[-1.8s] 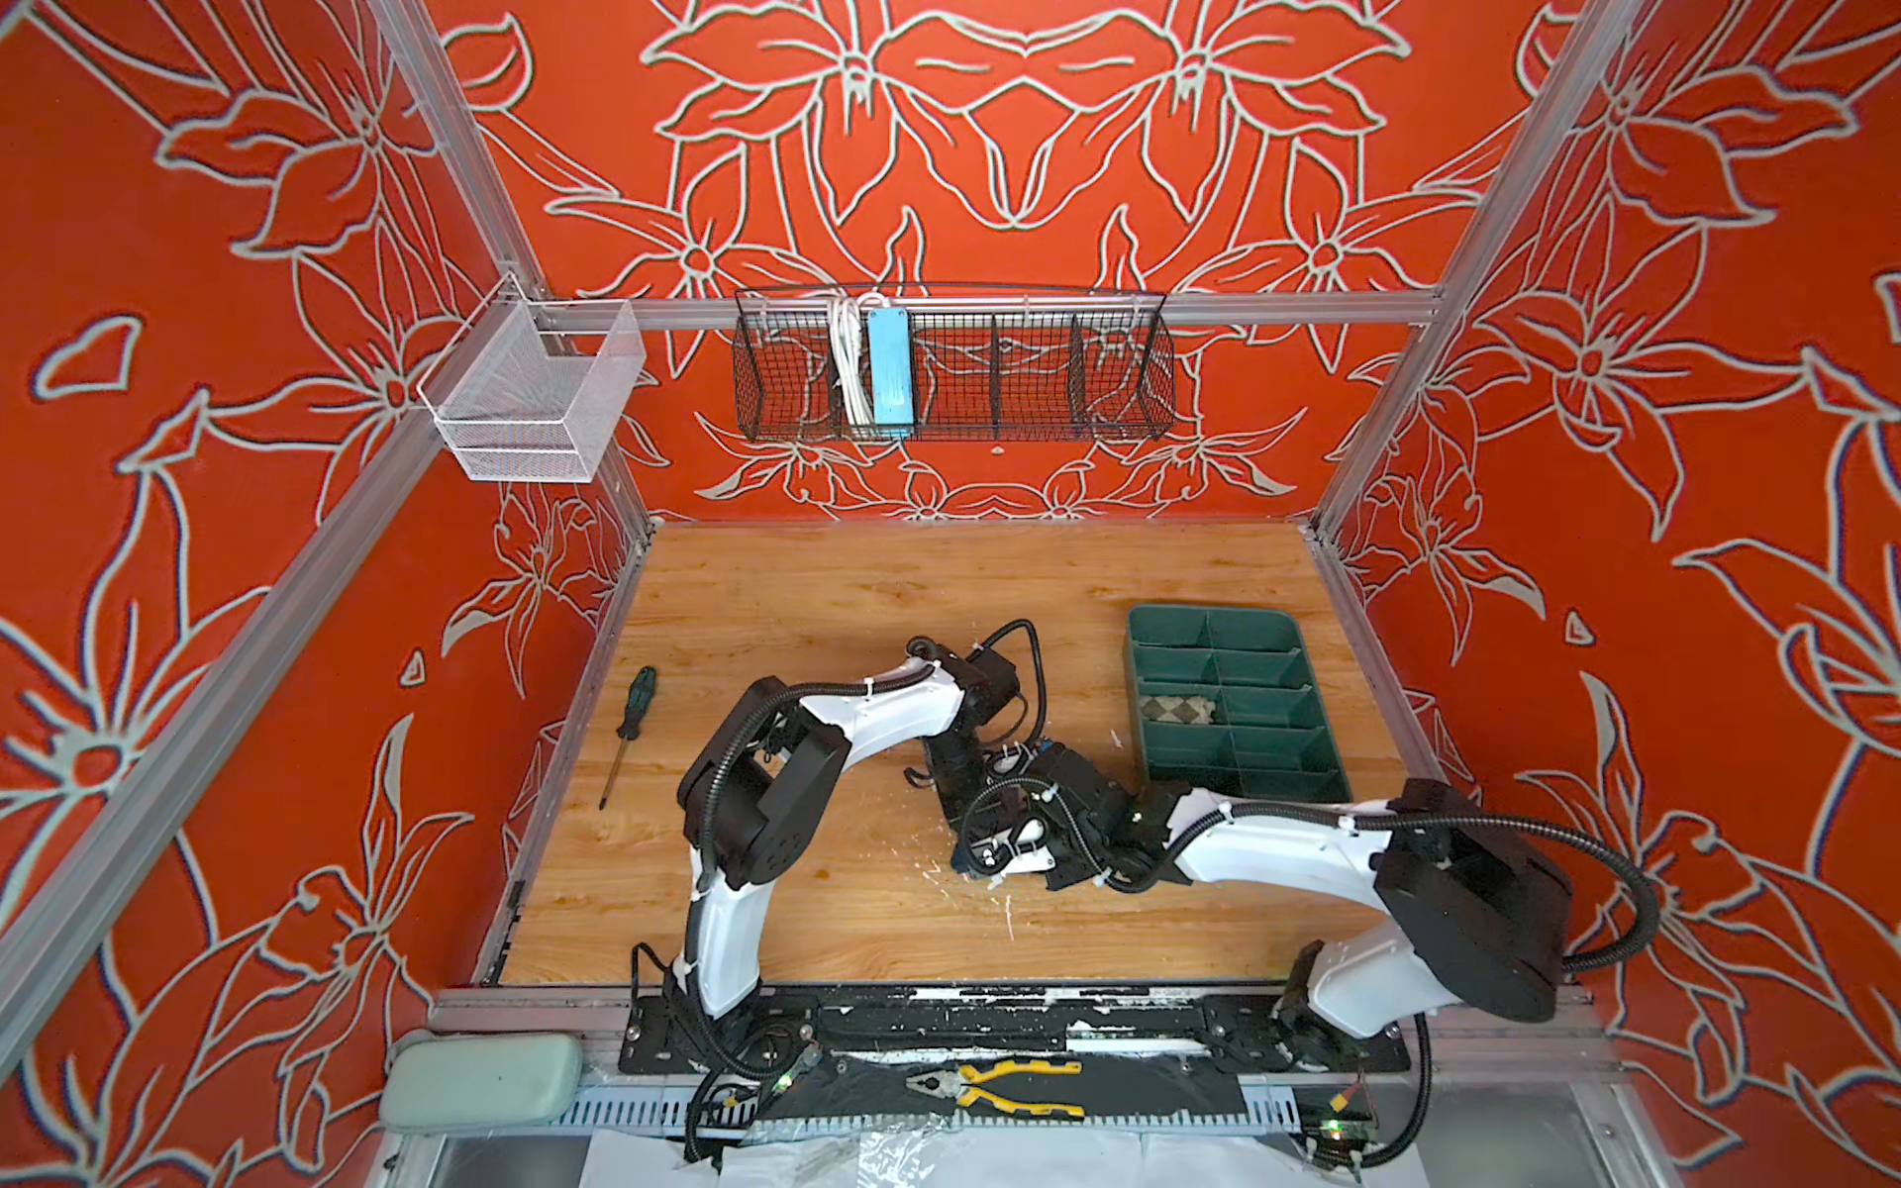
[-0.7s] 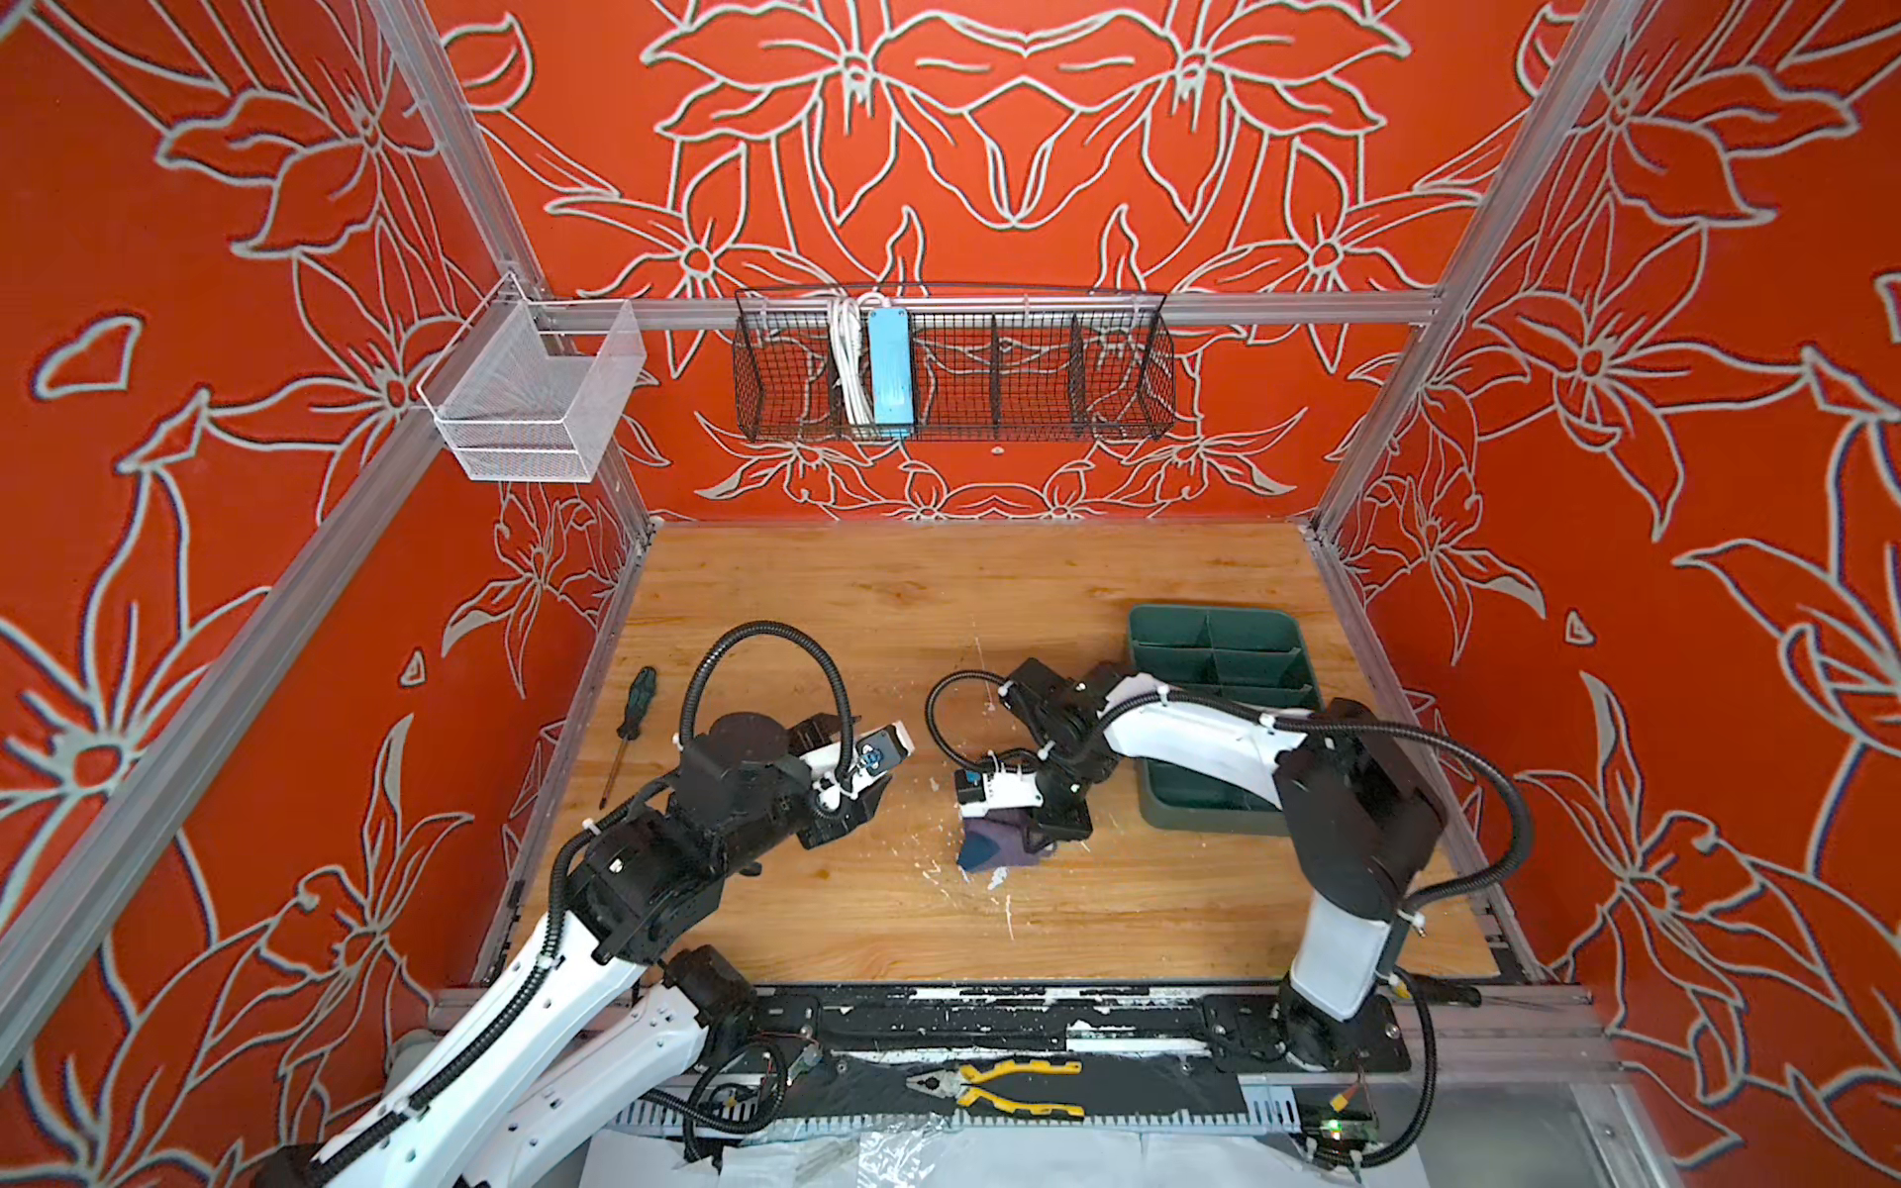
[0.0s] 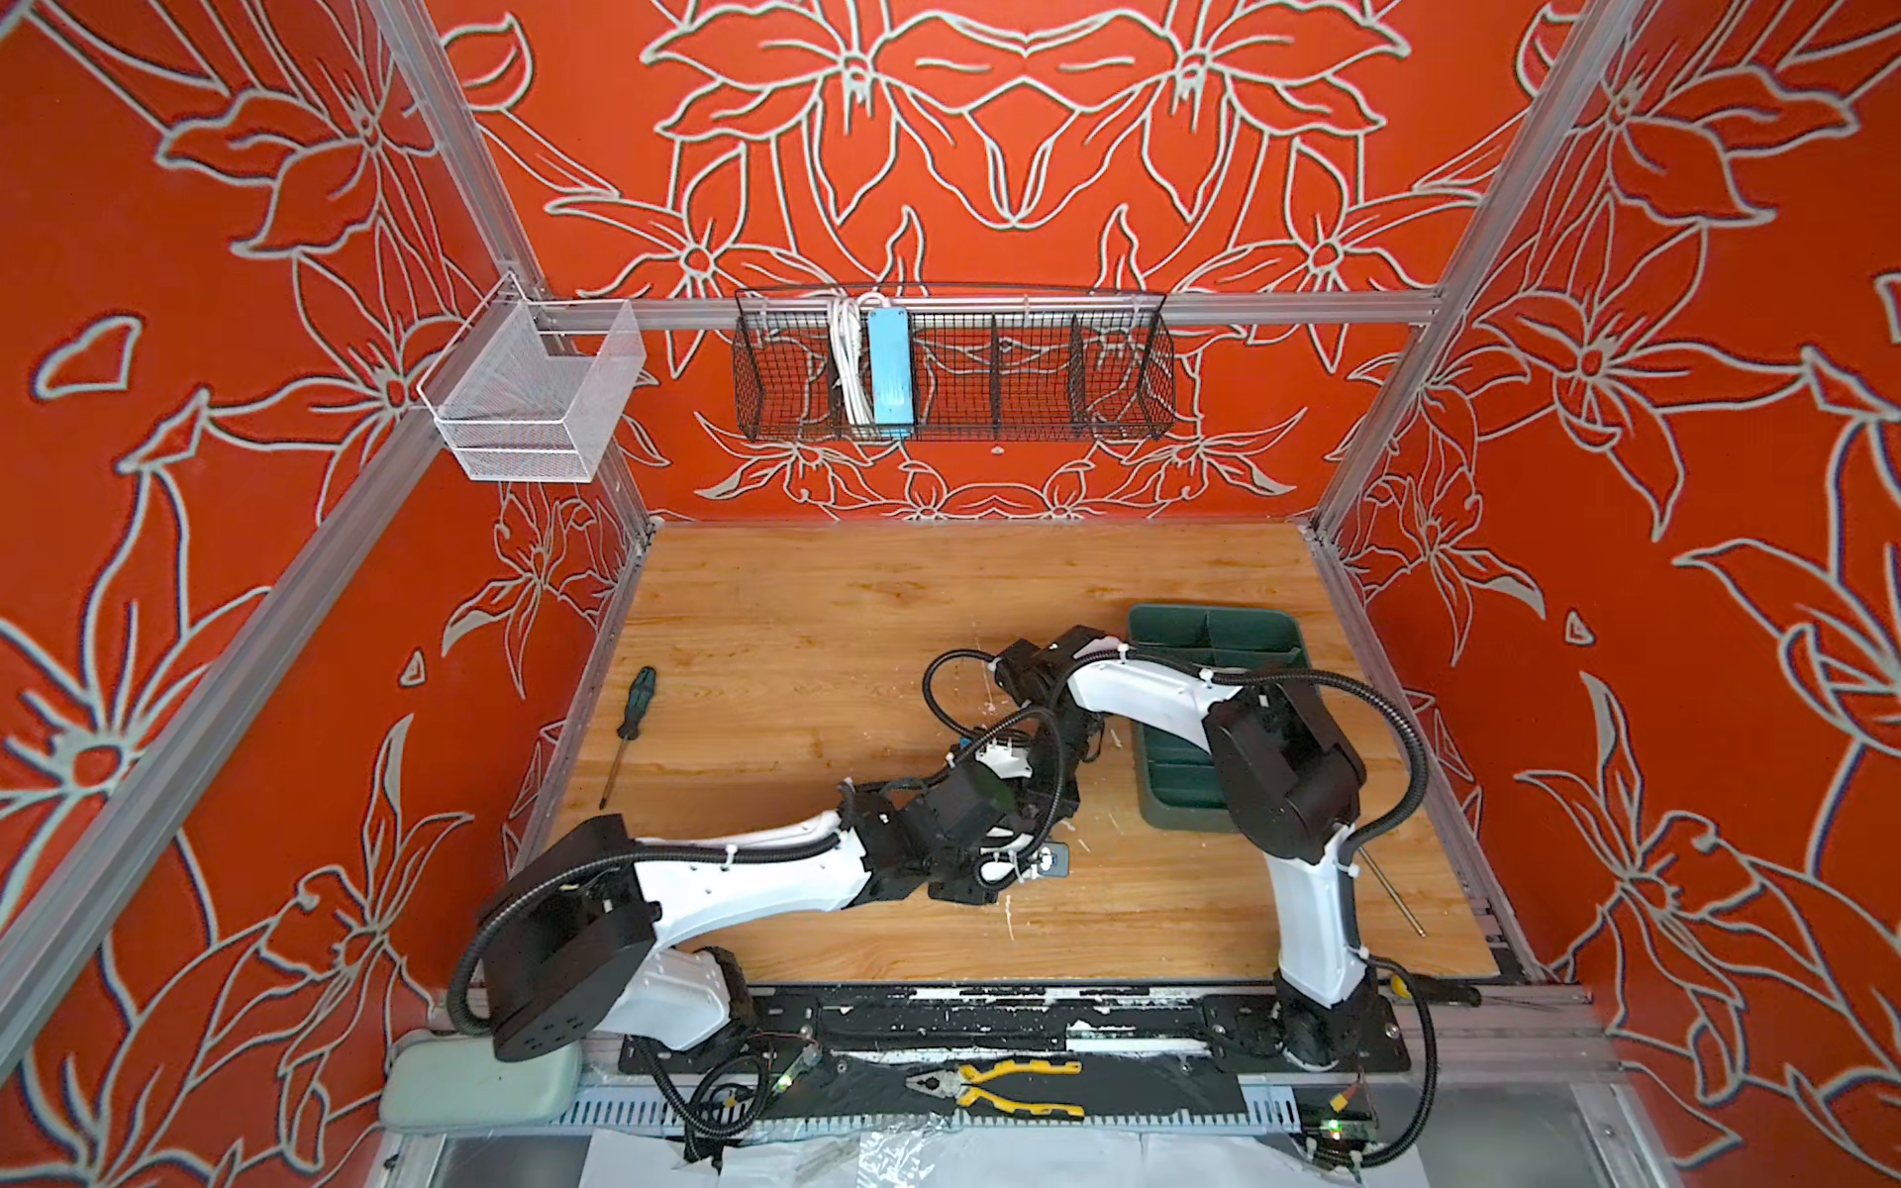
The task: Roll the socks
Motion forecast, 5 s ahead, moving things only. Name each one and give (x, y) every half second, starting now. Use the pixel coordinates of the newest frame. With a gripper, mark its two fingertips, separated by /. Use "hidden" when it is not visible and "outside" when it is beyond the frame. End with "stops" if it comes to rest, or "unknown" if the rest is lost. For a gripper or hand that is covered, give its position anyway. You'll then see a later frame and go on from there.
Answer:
left gripper: (1019, 861)/(1022, 826) (1037, 843)/(1034, 817) (1016, 839)/(1024, 818) (992, 829)/(1011, 818) (989, 820)/(1007, 814) (981, 814)/(998, 808) (960, 811)/(985, 799) (903, 790)/(945, 750) (896, 799)/(933, 739) (1008, 877)/(1004, 838) (1036, 846)/(1024, 820)
right gripper: (1049, 829)/(1028, 817) (1060, 817)/(1040, 808) (1125, 771)/(1109, 749) (1138, 787)/(1133, 750) (1048, 864)/(1051, 825) (1001, 857)/(1003, 823) (994, 848)/(998, 817) (1004, 848)/(1006, 821) (1025, 845)/(1019, 824) (1041, 834)/(1025, 820) (1061, 828)/(1042, 816)

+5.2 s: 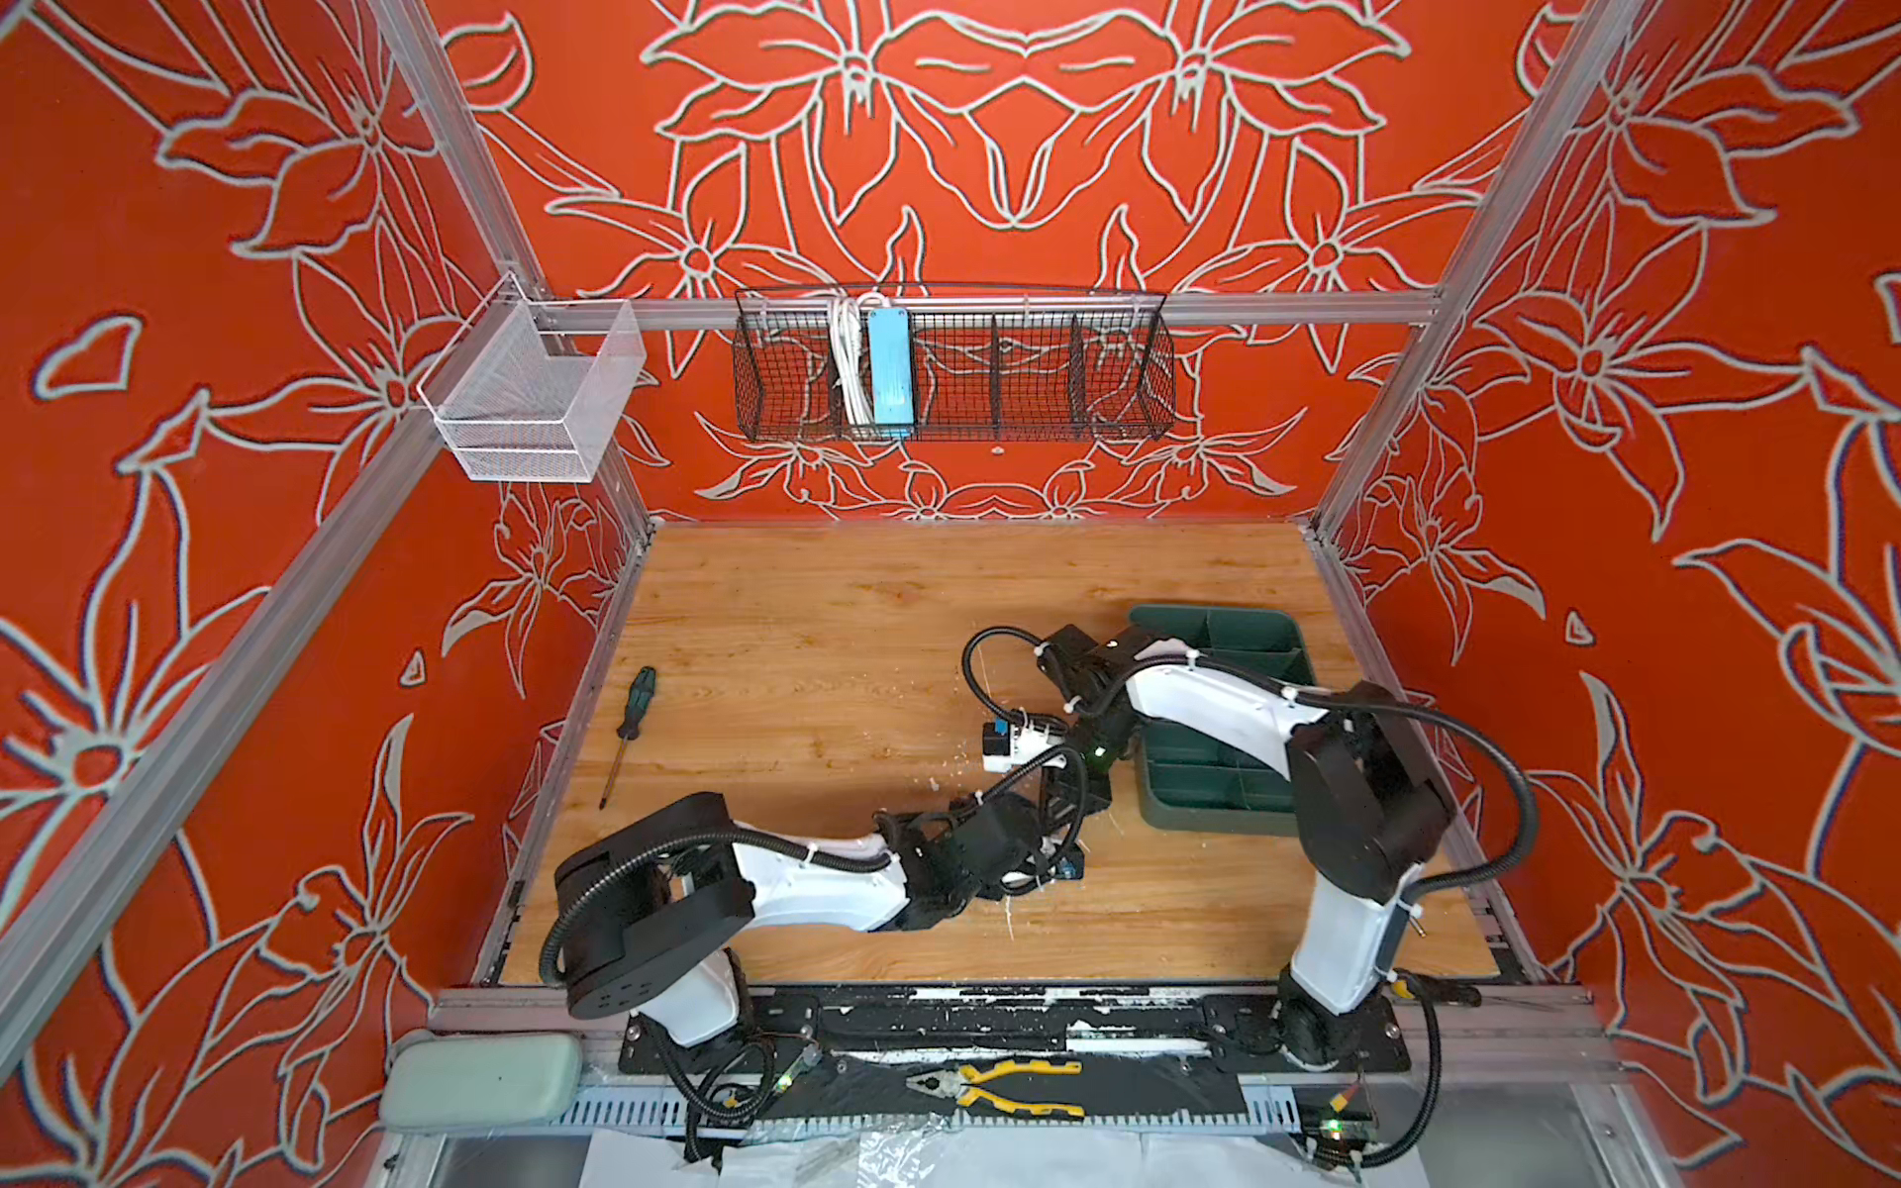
purple sock roll: hidden (995, 829) (1001, 816) (1002, 813) (996, 814) (1013, 838) (1031, 852) hidden hidden (1237, 765) (1102, 751)
green divided tray: (1230, 716) (1230, 716) (1230, 716) (1230, 716) (1230, 716) (1230, 716) (1230, 716) (1230, 716) (1231, 716) (1207, 715) (1093, 706)
brown argyle sock roll: hidden hidden (1179, 710) (1179, 710) (1179, 710) (1179, 710) (1179, 710) (1179, 710) (1180, 710) (1158, 706) (1050, 693)
left gripper: (1040, 843)/(1028, 817) (977, 849)/(1004, 838) (988, 828)/(1010, 818) (989, 816)/(1009, 807) (981, 812)/(1002, 803) (977, 801)/(1004, 788) (969, 801)/(1005, 779) (949, 793)/(994, 759) (935, 788)/(986, 744) (932, 791)/(985, 742) (918, 794)/(967, 747)
right gripper: (1069, 826)/(1049, 814) (1152, 766)/(1141, 737) (1063, 841)/(1062, 807) (1010, 856)/(1015, 822) (994, 843)/(1000, 812) (1015, 861)/(1019, 829) (1082, 853)/(1084, 822) (1189, 803)/(1187, 776) (1260, 772)/(1256, 748) (1235, 777)/(1229, 753) (1105, 763)/(1102, 739)

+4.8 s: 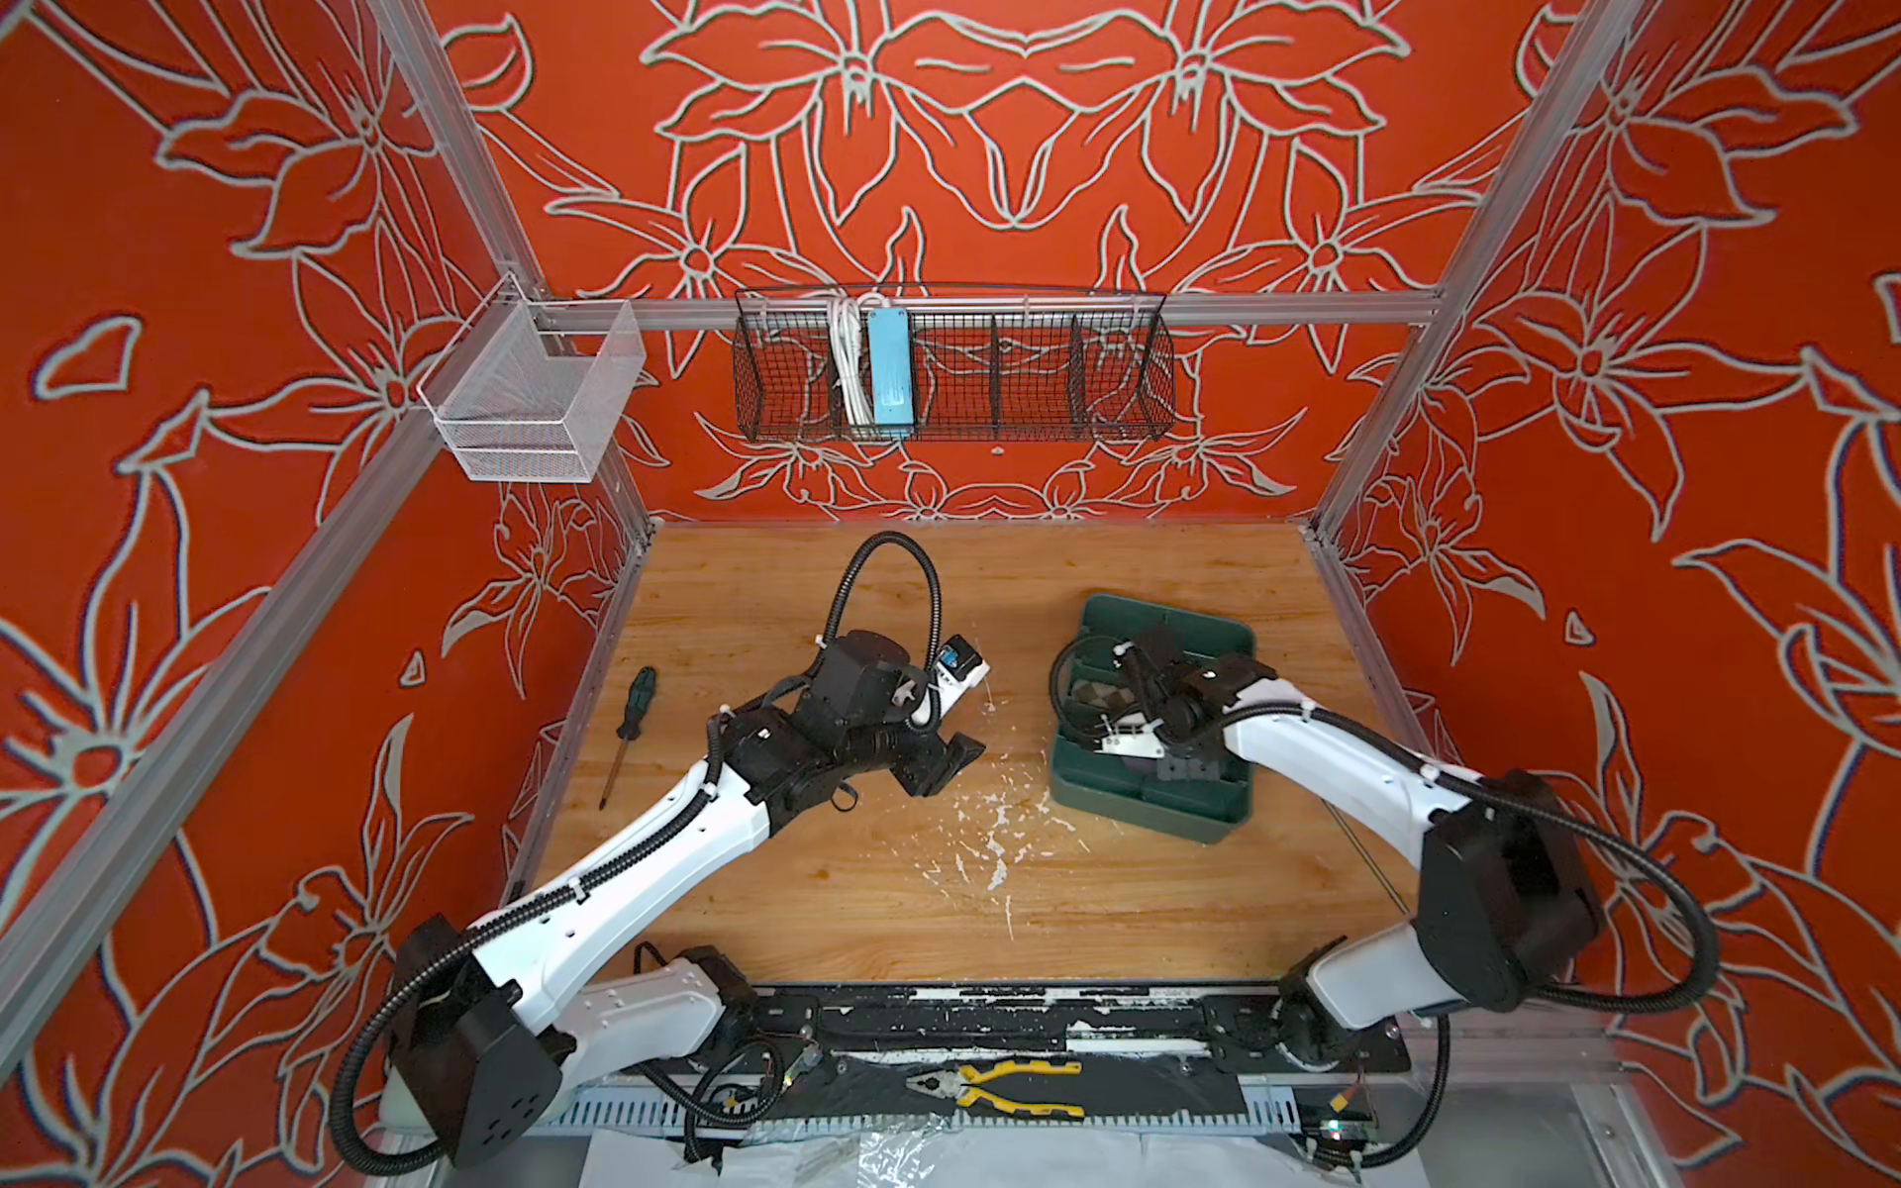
purple sock roll: (1179, 763) (1013, 728) (1031, 706) (1028, 720) (1019, 746) (1017, 769) (1011, 783) (1004, 778) (1011, 772) stops
green divided tray: (1155, 713) (1004, 698) (987, 698) (986, 698) (989, 701) (994, 719) (990, 741) stops
brown argyle sock roll: (1111, 698) (962, 686) (947, 686) (947, 686) (949, 689) (953, 706) (948, 728) stops
left gripper: (930, 793)/(983, 742) (893, 797)/(936, 753) (882, 795)/(924, 748) (881, 797)/(918, 750) (878, 804)/(910, 757) (875, 812)/(905, 764) (874, 813)/(904, 766) (876, 811)/(906, 763) (872, 808)/(903, 760) (862, 798)/(893, 753) (802, 762)/(831, 727)
right gripper: (1179, 775)/(1173, 751) (1020, 741)/(1020, 716) (1036, 723)/(1038, 696) (1026, 735)/(1032, 710) (1014, 758)/(1023, 734) (1020, 781)/(1025, 757) (1030, 794)/(1024, 770) (1025, 788)/(1019, 764) (1032, 776)/(1022, 756) (1069, 739)/(1070, 721) (1158, 707)/(1187, 696)

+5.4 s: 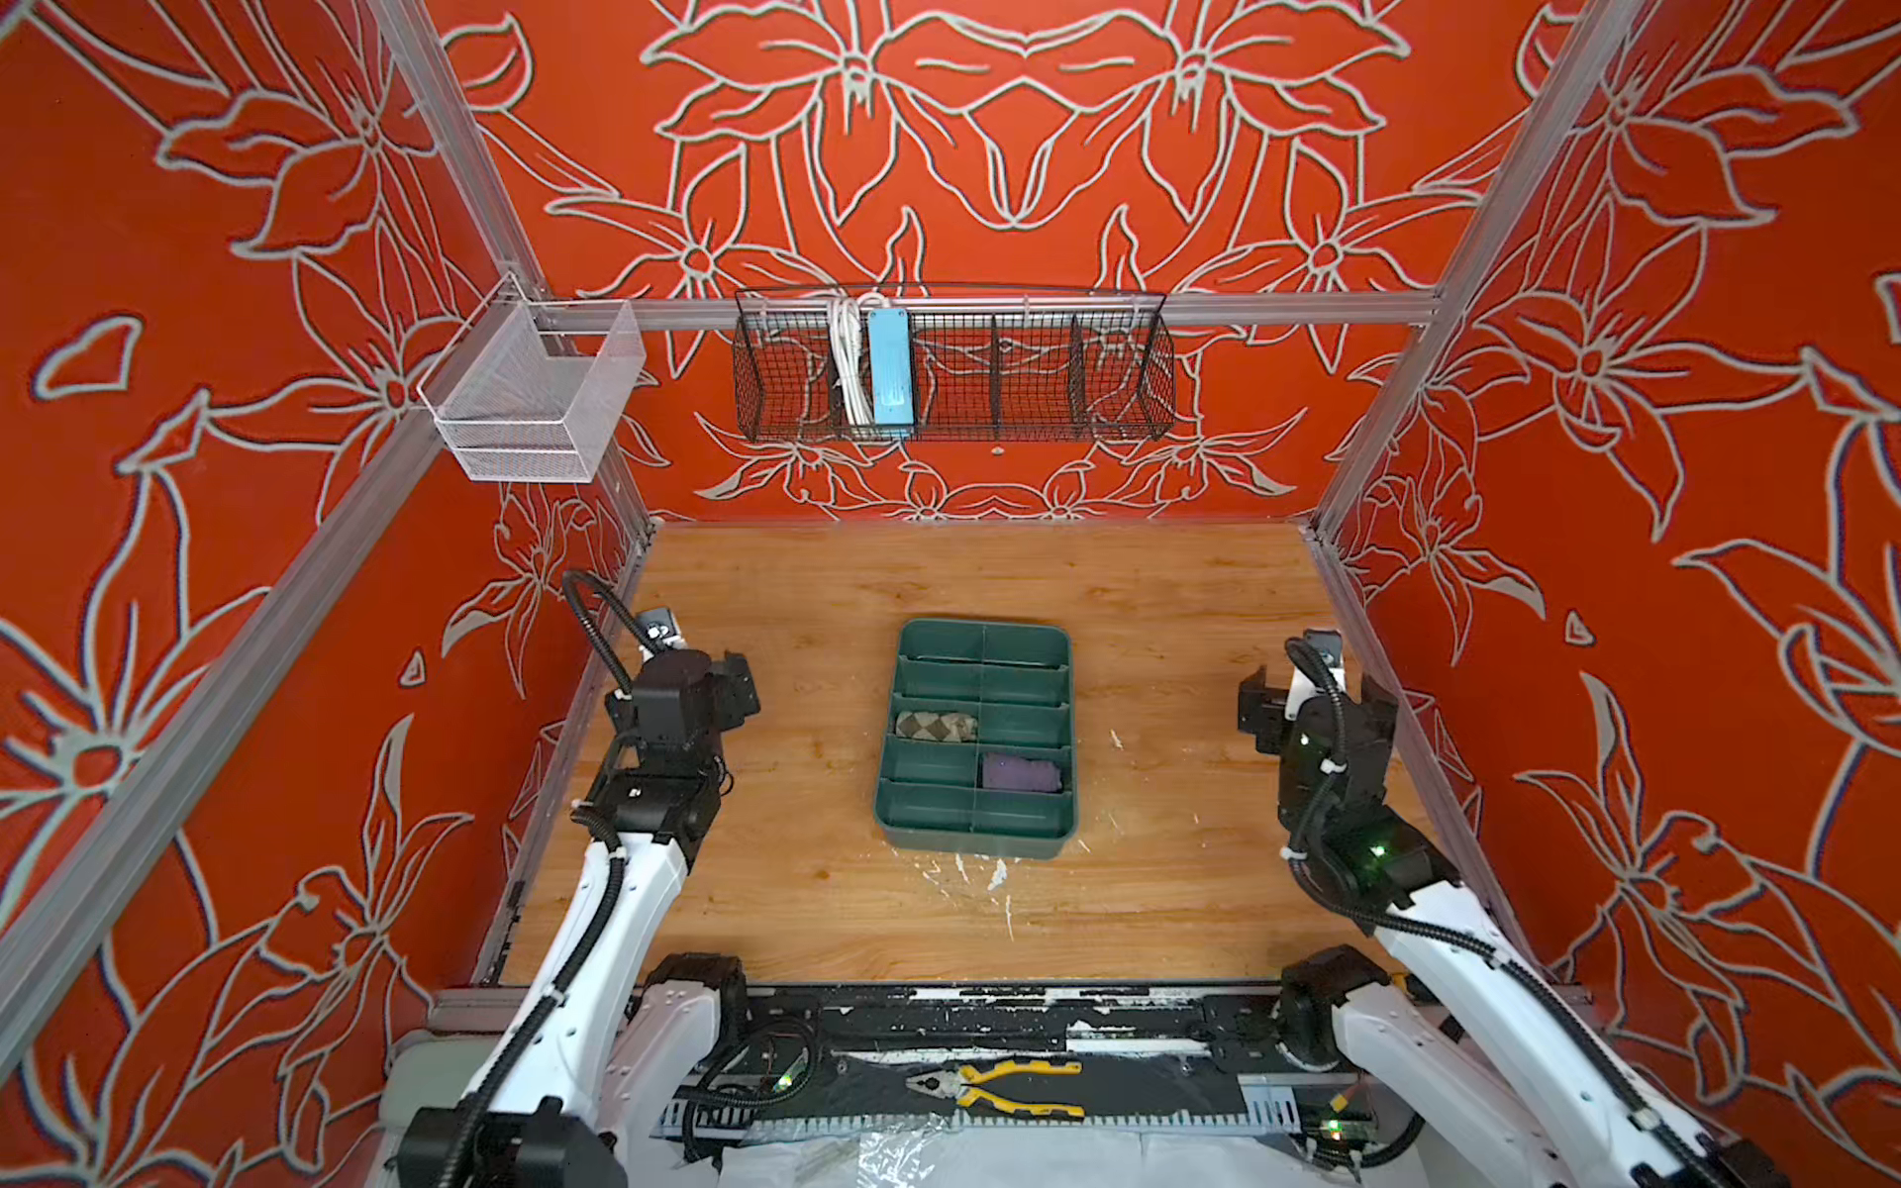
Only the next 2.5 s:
left gripper: (722, 722)/(751, 698) (755, 775)/(781, 741) (805, 780)/(814, 727) (808, 751)/(814, 701) stops
right gripper: (1247, 713)/(1289, 713) (1227, 775)/(1258, 766) (1202, 762)/(1201, 713) (1185, 754)/(1179, 704) stops

